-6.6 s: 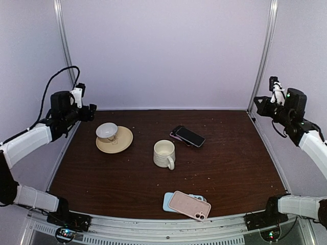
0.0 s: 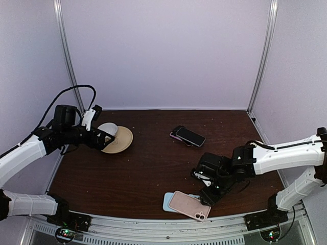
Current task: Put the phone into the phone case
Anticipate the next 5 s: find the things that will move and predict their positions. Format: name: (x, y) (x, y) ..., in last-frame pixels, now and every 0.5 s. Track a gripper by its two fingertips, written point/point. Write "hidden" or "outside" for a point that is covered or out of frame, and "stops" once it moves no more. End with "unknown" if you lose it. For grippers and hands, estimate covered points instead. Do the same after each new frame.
pink phone case: (190, 206) (190, 202) (186, 194) (174, 163) (159, 143) (155, 136) (153, 112) (148, 93) (150, 93) (158, 121) (168, 156)
robot's left gripper: (100, 132)/(114, 138) (100, 132)/(114, 138) (101, 132)/(114, 139) (124, 134)/(129, 141) (137, 138)/(141, 145) (144, 142)/(144, 142) (142, 119)/(143, 119) (139, 105)/(139, 105) (139, 103)/(140, 103) (128, 125)/(140, 132) (121, 141)/(136, 150)
robot's right gripper: (201, 203)/(210, 196) (204, 206)/(205, 205) (205, 199)/(205, 199) (191, 151)/(191, 151) (173, 126)/(173, 126) (169, 120)/(169, 120) (177, 102)/(196, 82) (157, 97)/(167, 97) (155, 90)/(156, 90) (174, 111)/(175, 111) (174, 155)/(175, 155)

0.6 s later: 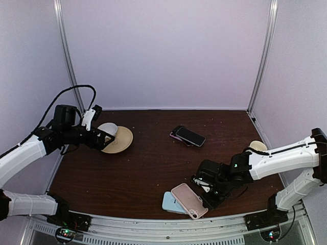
pink phone case: (190, 201) (185, 192) (171, 155) (158, 142) (155, 133) (152, 108) (148, 90) (150, 95) (160, 131) (169, 158) (173, 166)
robot's left gripper: (101, 132)/(114, 138) (102, 132)/(115, 139) (125, 132)/(129, 140) (139, 139)/(143, 145) (144, 141)/(144, 141) (140, 114)/(141, 114) (139, 104)/(139, 105) (140, 105)/(141, 105) (124, 129)/(138, 137) (121, 141)/(136, 150) (119, 142)/(134, 152)
robot's right gripper: (205, 206)/(205, 206) (203, 193)/(203, 193) (187, 143)/(187, 143) (172, 124)/(172, 124) (169, 121)/(169, 118) (176, 97)/(196, 84) (156, 95)/(163, 96) (156, 91)/(156, 91) (174, 123)/(175, 123) (175, 156)/(176, 156) (177, 162)/(180, 162)

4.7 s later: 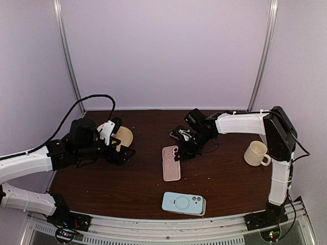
robot's left gripper: (120, 142)/(135, 151) (119, 142)/(134, 152) (117, 141)/(133, 151) (122, 130)/(138, 143) (125, 129)/(140, 140) (126, 132)/(140, 143) (127, 133)/(142, 144) (129, 134)/(143, 145) stops
robot's right gripper: (176, 160)/(177, 160) (178, 164)/(183, 164) (180, 157)/(190, 157) (188, 129)/(204, 118) (186, 138)/(199, 129) (184, 142)/(195, 133) (186, 142)/(195, 134) (187, 143)/(197, 134) (191, 146)/(202, 136) (194, 147)/(203, 138) (195, 147)/(204, 138)

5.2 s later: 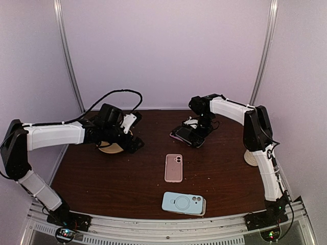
black phone: (190, 137) (190, 137) (190, 134) (196, 120) (202, 121) (200, 119) (195, 115) (191, 111) (190, 111) (189, 112) (188, 114)
robot's left gripper: (130, 134)/(144, 145) (131, 134)/(144, 145) (131, 134)/(144, 145) (139, 142)/(149, 155) (156, 164)/(160, 179) (167, 165)/(170, 179) (170, 149)/(177, 165) (172, 103)/(183, 106) (178, 105)/(185, 105) (182, 103)/(183, 103) (182, 104)/(183, 104)
robot's right gripper: (195, 147)/(204, 138) (196, 146)/(203, 138) (197, 142)/(204, 135) (197, 131)/(209, 128) (199, 136)/(212, 134) (204, 135)/(218, 133) (203, 130)/(216, 127) (189, 129)/(203, 123) (187, 129)/(200, 122) (186, 131)/(199, 123) (177, 123)/(197, 114)

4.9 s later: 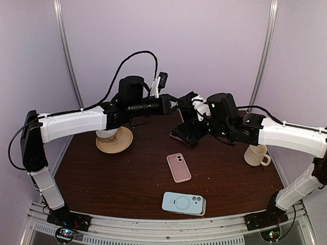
black phone: (189, 112) (189, 120) (190, 124) (186, 139) (180, 157) (179, 164) stops
robot's left gripper: (182, 104)/(183, 103) (182, 106)/(183, 106) (180, 108)/(185, 108) (149, 116)/(166, 119) (131, 133)/(148, 137) (130, 133)/(147, 137) (127, 133)/(144, 138) (127, 134)/(144, 139) (126, 133)/(143, 138) (124, 129)/(140, 134) (123, 129)/(140, 135)
robot's right gripper: (179, 126)/(198, 116) (176, 115)/(193, 107) (178, 117)/(193, 111) (171, 136)/(186, 131) (168, 153)/(183, 150) (168, 157)/(184, 154) (168, 158)/(183, 155) (168, 159)/(183, 155) (169, 159)/(184, 156) (170, 159)/(186, 156) (171, 160)/(186, 158)

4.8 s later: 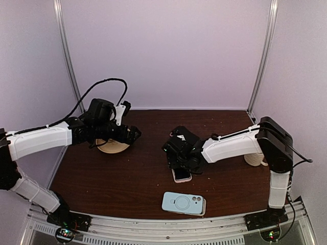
robot's right gripper: (171, 159)/(187, 157) (171, 161)/(186, 159) (171, 160)/(186, 158) (170, 161)/(187, 158) (169, 163)/(189, 158) (177, 155)/(189, 152) (185, 175)/(191, 174) (188, 176)/(192, 175) (181, 171)/(184, 169) (175, 178)/(175, 178) (176, 177)/(176, 177)

